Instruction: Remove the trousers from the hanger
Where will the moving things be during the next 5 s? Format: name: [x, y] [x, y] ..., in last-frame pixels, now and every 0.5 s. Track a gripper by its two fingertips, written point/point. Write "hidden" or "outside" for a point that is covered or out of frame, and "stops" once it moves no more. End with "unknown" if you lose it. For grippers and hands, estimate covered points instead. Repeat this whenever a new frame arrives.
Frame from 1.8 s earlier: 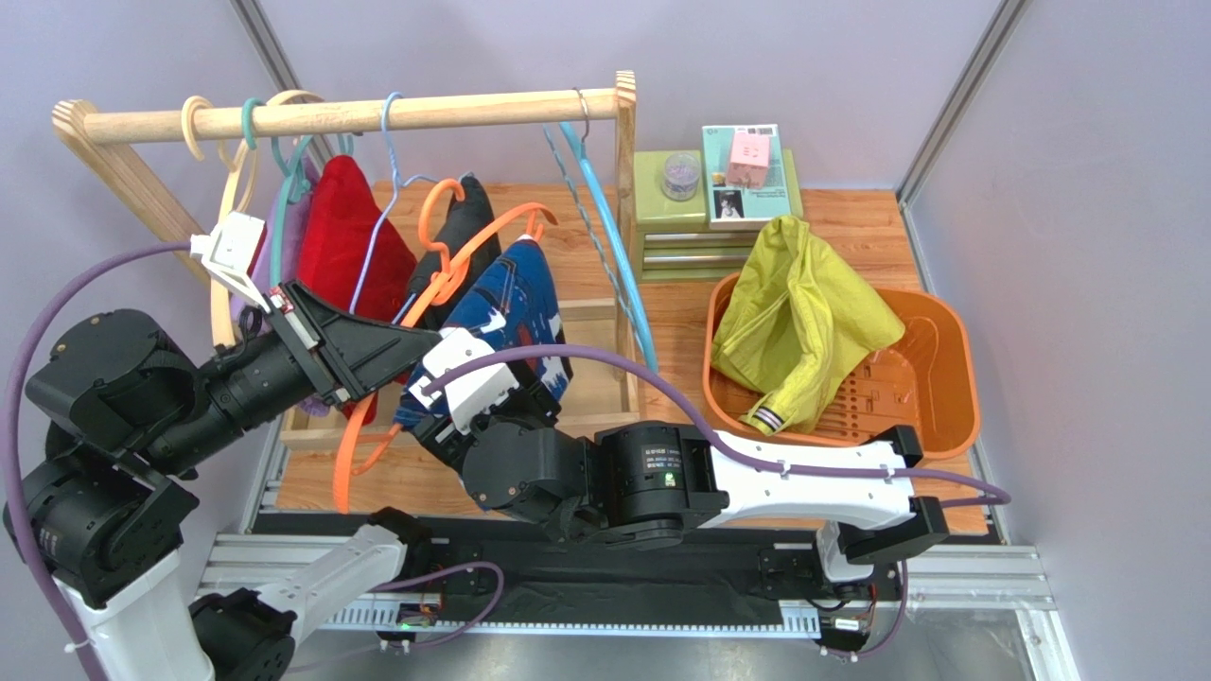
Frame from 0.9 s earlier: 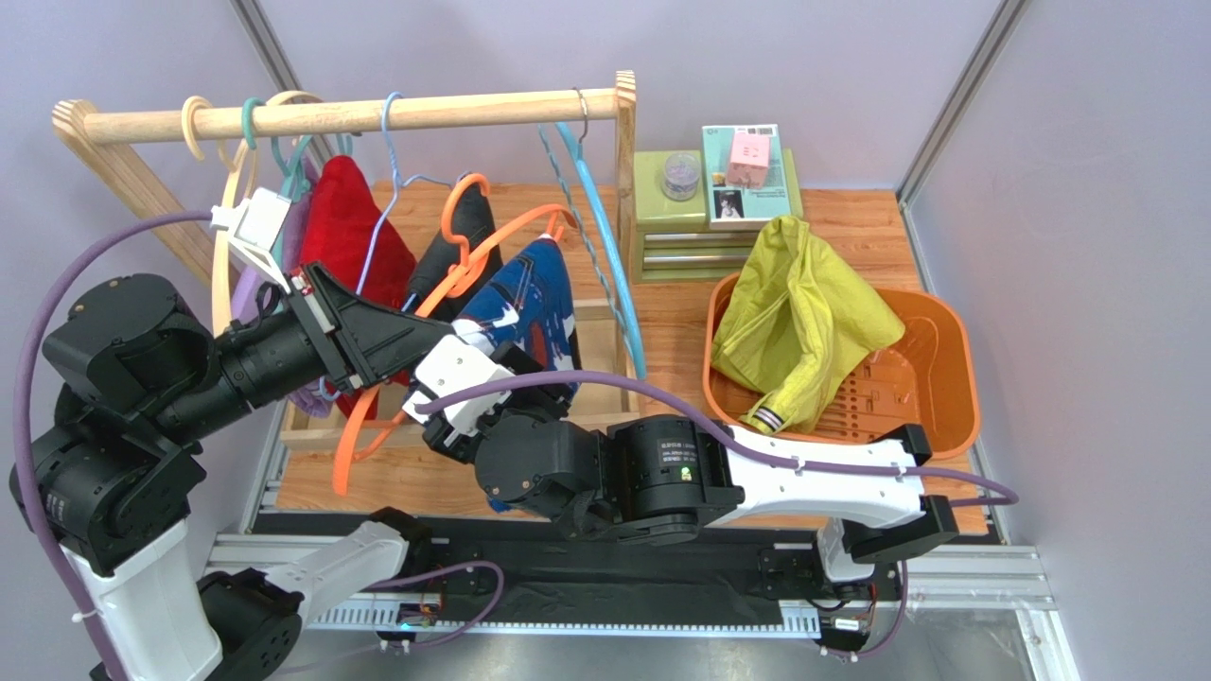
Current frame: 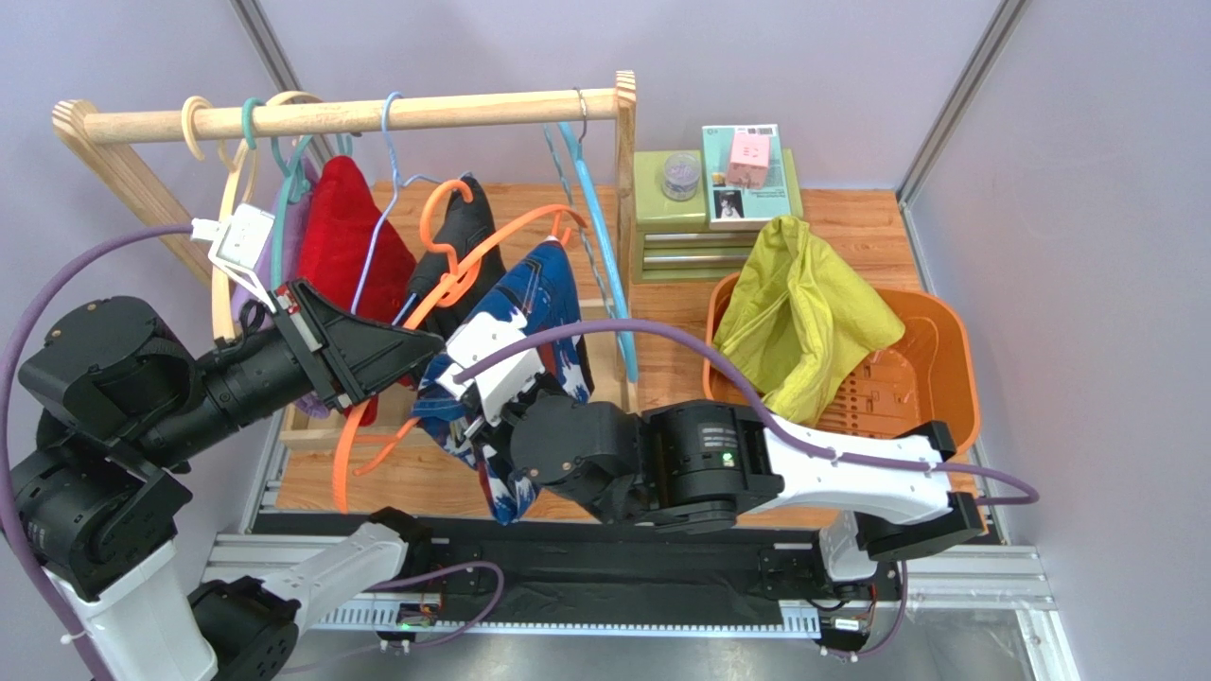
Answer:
blue patterned trousers: [505, 371] [524, 388] [500, 380] [483, 387] [481, 376] [516, 374] [634, 383] [658, 473] [701, 419] [689, 374] [728, 324]
robot's right gripper: [486, 392]/[486, 392] [518, 407]/[518, 407] [480, 381]/[480, 381] [473, 374]/[473, 374] [482, 350]/[482, 349] [537, 337]/[537, 337] [677, 315]/[677, 315] [683, 417]/[683, 417] [716, 369]/[716, 369] [731, 315]/[731, 315] [787, 249]/[788, 249]

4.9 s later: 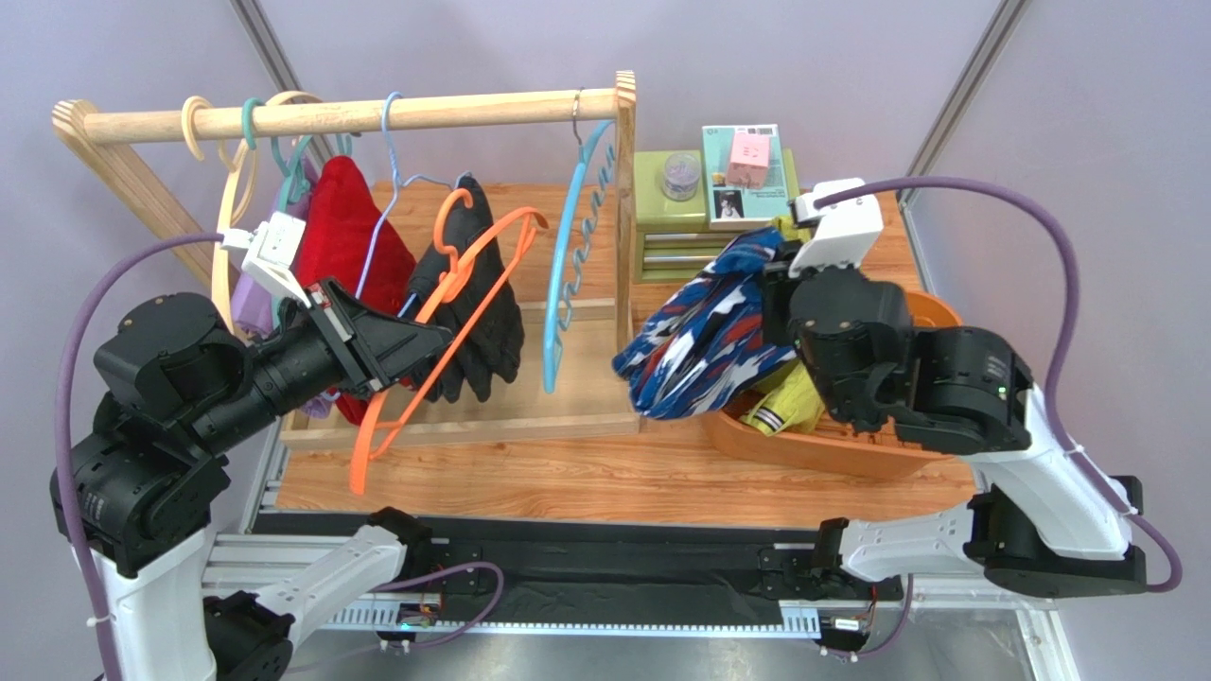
blue patterned trousers: [721, 331] [762, 292] [808, 259] [810, 289] [784, 314] [783, 349] [788, 363] [795, 376] stops
orange plastic hanger: [441, 320] [444, 320] [448, 321] [454, 318] [451, 327] [453, 326] [454, 324] [451, 297] [451, 256] [462, 221] [479, 220]
light blue plastic hanger: [577, 242] [569, 236] [559, 231] [578, 236] [576, 241] [582, 242] [600, 241] stops
robot's left gripper: [451, 328]/[454, 328] [456, 327]/[458, 327] [464, 327]/[466, 326] [472, 326]/[474, 325] [462, 335]/[465, 334] [468, 331]/[470, 330] [469, 330]/[472, 329] [471, 320]/[474, 319] [461, 261]/[464, 260] [484, 206]/[487, 204] [487, 223]/[490, 220]
robot's right gripper: [766, 270]/[766, 270] [805, 210]/[806, 210] [846, 198]/[846, 198] [813, 240]/[813, 240] [839, 280]/[839, 280] [853, 344]/[853, 344] [824, 356]/[863, 375] [810, 322]/[869, 347] [788, 328]/[838, 340] [791, 347]/[835, 358] [778, 368]/[818, 381]

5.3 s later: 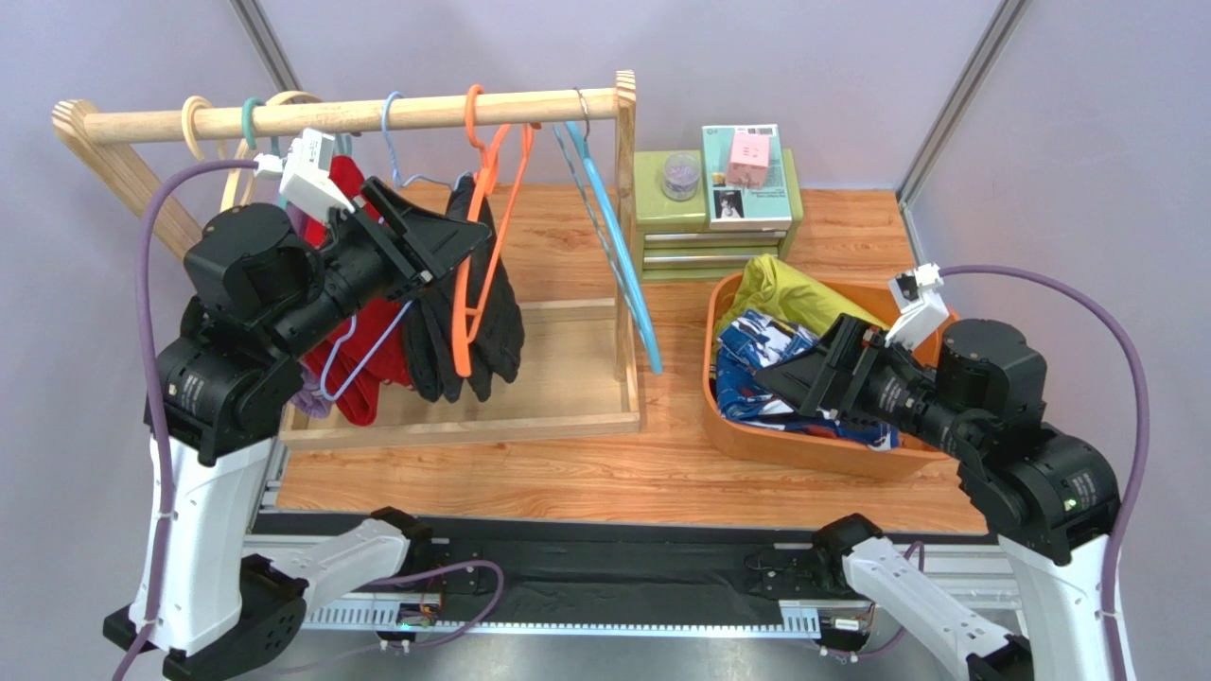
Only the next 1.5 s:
orange plastic hanger: [486, 225] [490, 225] [501, 222] [511, 217]
robot's left gripper: [466, 239]/[488, 226] [420, 307]/[439, 309] [457, 447]/[456, 469] [501, 455]/[496, 468]
robot's right gripper: [756, 368]/[791, 383] [725, 375]/[754, 397] [703, 383]/[729, 404] [700, 414]/[723, 436]

